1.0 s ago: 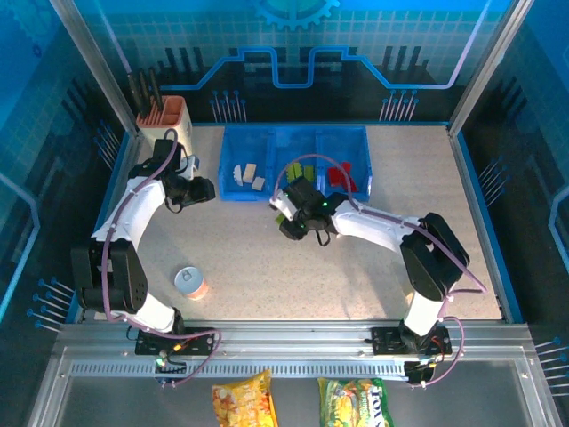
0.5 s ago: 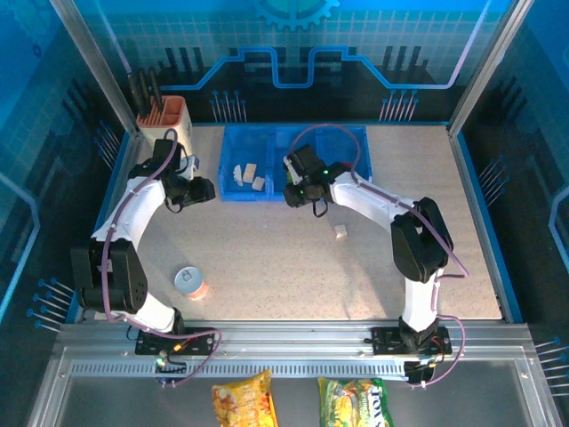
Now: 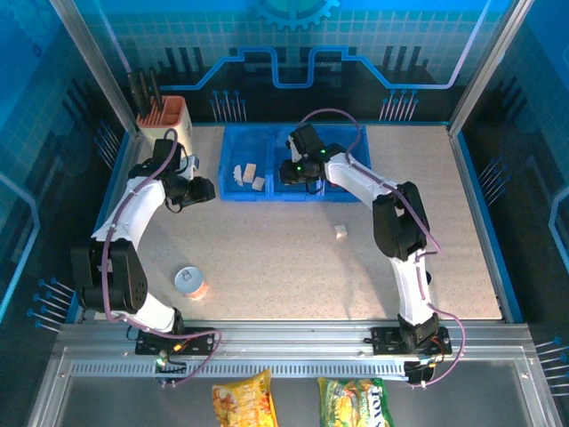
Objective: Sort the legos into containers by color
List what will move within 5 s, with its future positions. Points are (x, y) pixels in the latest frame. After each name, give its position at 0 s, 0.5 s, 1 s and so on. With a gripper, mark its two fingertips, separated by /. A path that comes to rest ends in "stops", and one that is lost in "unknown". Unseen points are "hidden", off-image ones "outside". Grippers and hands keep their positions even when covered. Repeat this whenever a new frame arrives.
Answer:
small white lego brick: (340, 230) (340, 230) (340, 230) (340, 230) (340, 230) (340, 230) (340, 230) (340, 231) (324, 226) (304, 219) (280, 206)
robot's right gripper: (284, 178)/(292, 177) (280, 175)/(288, 176) (278, 172)/(288, 173) (287, 175)/(298, 175) (315, 196)/(327, 195) (333, 220)/(345, 219) (336, 229)/(348, 227) (337, 232)/(347, 231) (333, 232)/(343, 231) (303, 224)/(313, 220) (273, 207)/(282, 203)

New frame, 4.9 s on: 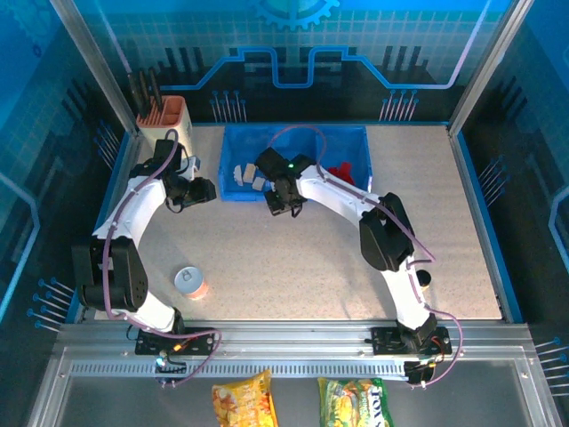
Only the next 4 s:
small white lego brick: (280, 206) hidden hidden hidden (242, 189) stops
robot's left gripper: (201, 200)/(213, 196) (201, 199)/(213, 196) (201, 199)/(213, 196) (201, 199)/(213, 196) (201, 199)/(214, 196) (192, 198)/(210, 192) (185, 206)/(212, 194) (173, 212)/(202, 203) (185, 202)/(214, 201)
robot's right gripper: (278, 210)/(287, 207) (250, 194)/(259, 191) (240, 190)/(249, 187) (238, 190)/(249, 188) (241, 187)/(254, 184) (299, 178)/(316, 175) (375, 186)/(405, 188) (383, 207)/(413, 211) (370, 203)/(400, 201)

